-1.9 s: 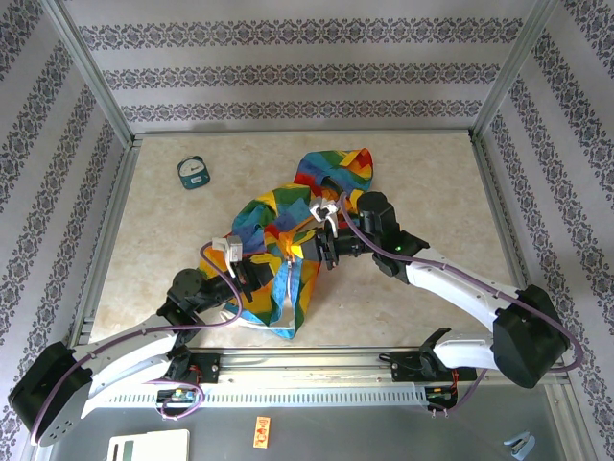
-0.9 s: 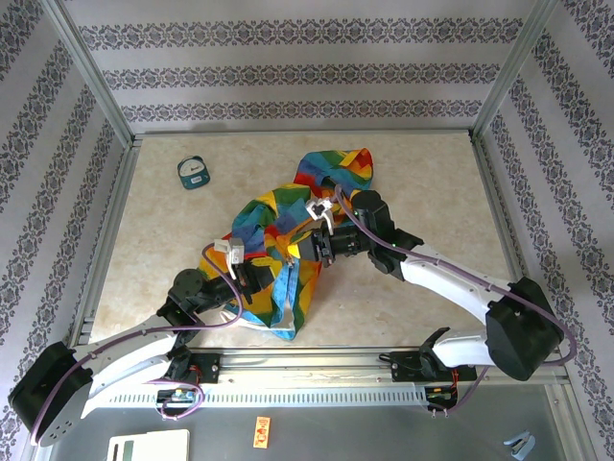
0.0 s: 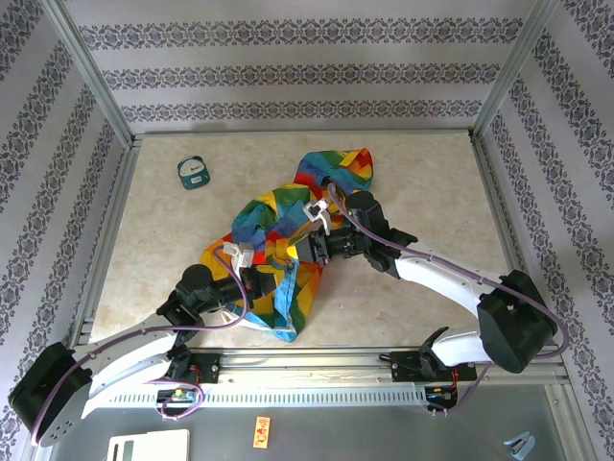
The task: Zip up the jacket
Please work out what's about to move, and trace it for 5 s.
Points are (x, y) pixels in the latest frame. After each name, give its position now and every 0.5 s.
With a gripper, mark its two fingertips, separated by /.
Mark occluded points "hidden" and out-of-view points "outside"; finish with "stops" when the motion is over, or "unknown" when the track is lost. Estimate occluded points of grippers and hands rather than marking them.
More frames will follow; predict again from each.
robot's left gripper: (284, 273)/(284, 273) (282, 273)/(282, 273) (282, 274)/(282, 274) (284, 277)/(284, 277) (284, 279)/(284, 279) (283, 280)/(283, 280) (285, 278)/(285, 278) (288, 283)/(288, 283) (283, 276)/(288, 283) (267, 264)/(280, 276) (261, 265)/(274, 271)
robot's right gripper: (288, 250)/(288, 250) (288, 252)/(288, 252) (288, 258)/(288, 257) (286, 258)/(286, 257) (285, 259)/(285, 259) (288, 262)/(288, 262) (289, 263)/(289, 263) (290, 267)/(290, 267) (290, 264)/(290, 263) (290, 260)/(290, 260) (291, 258)/(291, 258)

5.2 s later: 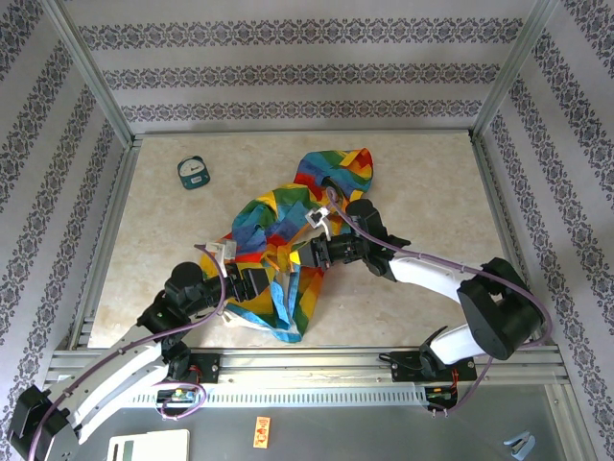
robot's left gripper: (262, 266)/(273, 270) (262, 267)/(272, 270) (274, 239)/(281, 245) (292, 245)/(295, 249) (298, 252)/(299, 253) (300, 256)/(300, 256) (298, 260)/(301, 262) (280, 256)/(287, 263) (253, 254)/(265, 256) (206, 289)/(221, 279) (224, 293)/(224, 293)
robot's right gripper: (290, 257)/(290, 257) (290, 255)/(291, 255) (300, 244)/(300, 244) (301, 244)/(301, 244) (301, 244)/(301, 244) (301, 244)/(301, 244) (304, 242)/(304, 242) (305, 238)/(305, 238) (305, 239)/(305, 239) (303, 252)/(303, 252) (312, 256)/(312, 256)

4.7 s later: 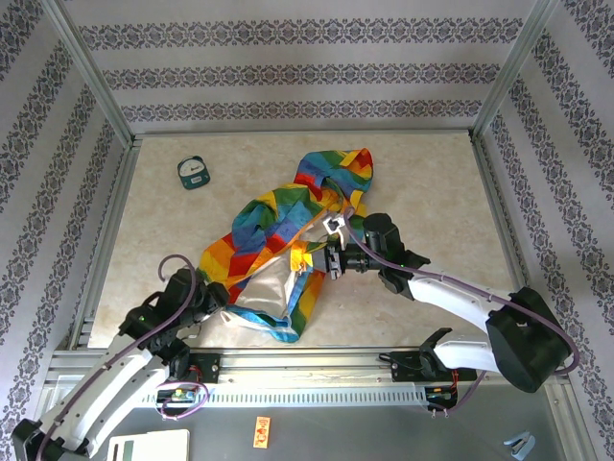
robot's left gripper: (210, 304)/(224, 294) (242, 273)/(242, 273) (305, 288)/(317, 293) (291, 281)/(302, 281) (274, 278)/(298, 276) (266, 293)/(266, 293) (236, 301)/(240, 302) (233, 289)/(246, 291) (255, 296)/(269, 297) (263, 299)/(273, 299) (272, 296)/(287, 297)
robot's right gripper: (305, 256)/(305, 256) (320, 261)/(320, 261) (342, 290)/(342, 290) (345, 295)/(345, 295) (345, 296)/(345, 296) (347, 295)/(347, 295) (343, 288)/(343, 288) (336, 289)/(336, 289) (327, 293)/(327, 293) stops

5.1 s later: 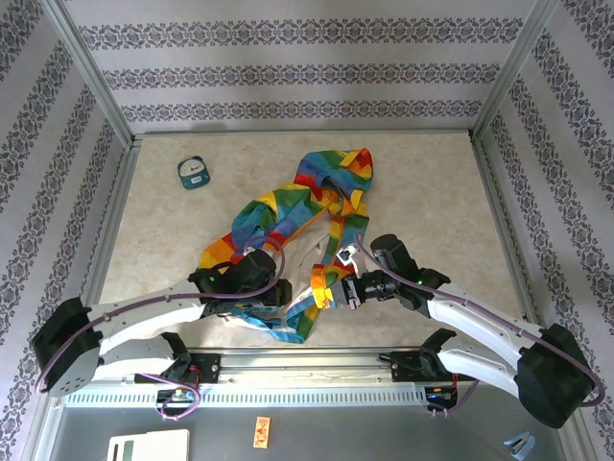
robot's left gripper: (272, 293)/(288, 293) (258, 300)/(273, 301) (261, 307)/(278, 308) (270, 292)/(270, 292) (269, 283)/(269, 283) (278, 270)/(278, 270) (279, 270)/(279, 270) (284, 272)/(284, 272) (286, 269)/(286, 269) (279, 259)/(279, 259) (280, 259)/(280, 259)
robot's right gripper: (326, 293)/(326, 293) (326, 293)/(326, 293) (326, 293)/(326, 293) (326, 293)/(326, 293) (316, 286)/(316, 286) (304, 274)/(304, 274) (299, 265)/(299, 265) (298, 261)/(298, 261) stops

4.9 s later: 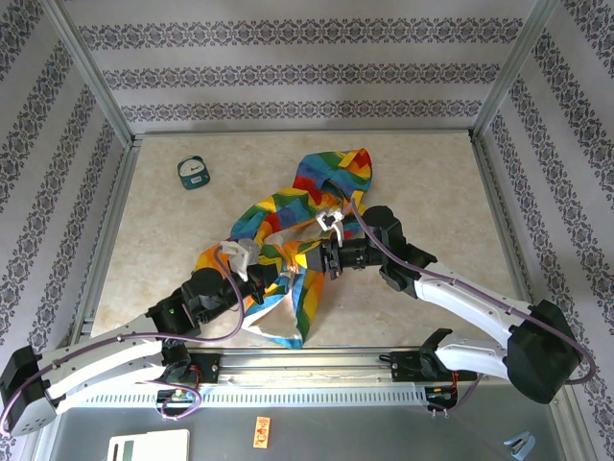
robot's left gripper: (280, 259)/(280, 259) (277, 256)/(277, 256) (276, 255)/(276, 255) (270, 281)/(270, 281) (255, 285)/(268, 286) (245, 297)/(257, 294) (250, 313)/(260, 310) (258, 316)/(266, 312) (261, 302)/(261, 302) (265, 288)/(265, 288) (272, 275)/(272, 275)
robot's right gripper: (296, 258)/(296, 258) (294, 260)/(294, 260) (293, 262)/(293, 262) (299, 270)/(299, 270) (300, 281)/(300, 281) (301, 287)/(301, 287) (301, 287)/(301, 286) (301, 287)/(301, 286) (305, 280)/(305, 280) (311, 267)/(311, 267) (310, 269)/(311, 269)

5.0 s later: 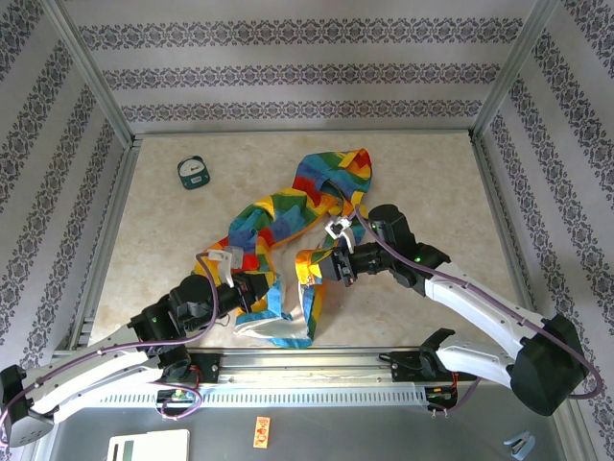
robot's left gripper: (272, 275)/(272, 275) (285, 268)/(285, 268) (288, 269)/(288, 269) (287, 264)/(287, 264) (288, 264)/(288, 264) (288, 265)/(288, 265) (288, 266)/(288, 266) (290, 269)/(290, 269) (291, 268)/(291, 268) (295, 270)/(295, 270) (298, 271)/(298, 271)
robot's right gripper: (310, 269)/(311, 269) (307, 265)/(307, 265) (303, 261)/(303, 261) (299, 262)/(299, 262) (297, 259)/(297, 259) (297, 260)/(297, 260) (299, 259)/(299, 259) stops

